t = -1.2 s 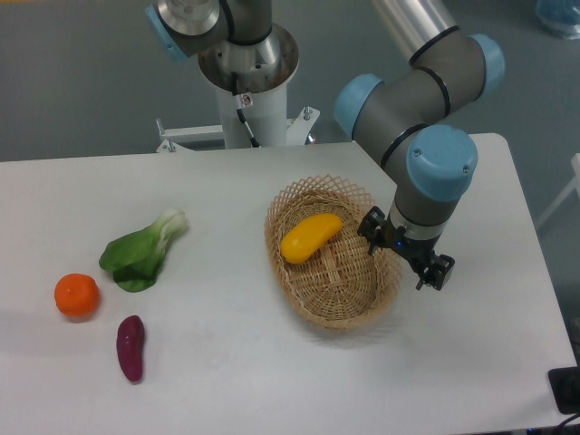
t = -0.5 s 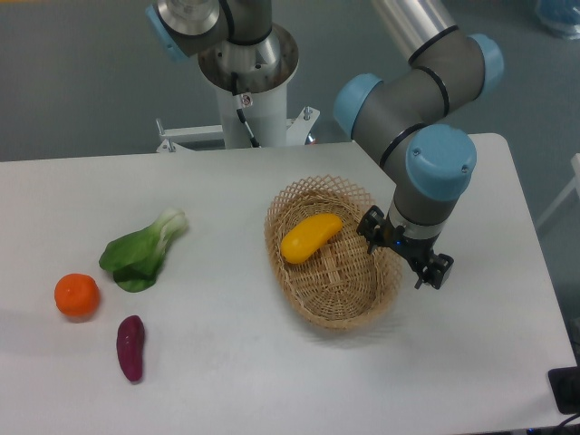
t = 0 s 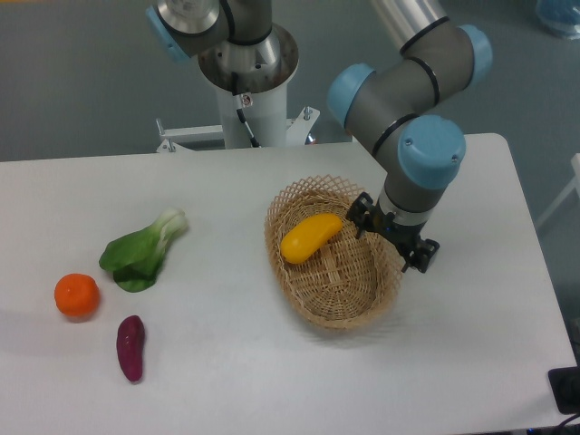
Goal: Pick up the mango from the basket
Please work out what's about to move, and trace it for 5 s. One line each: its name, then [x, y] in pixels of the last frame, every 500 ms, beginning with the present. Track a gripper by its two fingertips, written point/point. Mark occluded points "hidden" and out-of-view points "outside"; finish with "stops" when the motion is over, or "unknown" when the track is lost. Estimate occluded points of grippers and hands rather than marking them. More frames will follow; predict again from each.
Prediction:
yellow mango: [311, 237] [311, 237] [311, 237] [311, 237] [311, 237] [315, 239] [332, 240] [358, 238] [387, 246] [406, 253] [413, 256]
gripper: [405, 266]/[363, 235] [371, 253]/[332, 222] [326, 250]/[292, 218] [316, 252]/[284, 219] [315, 256]/[287, 229] [311, 254]/[295, 240] [332, 257]/[318, 246] [358, 254]/[341, 241] [389, 261]/[370, 249] [409, 271]/[387, 258] [419, 276]/[397, 261]

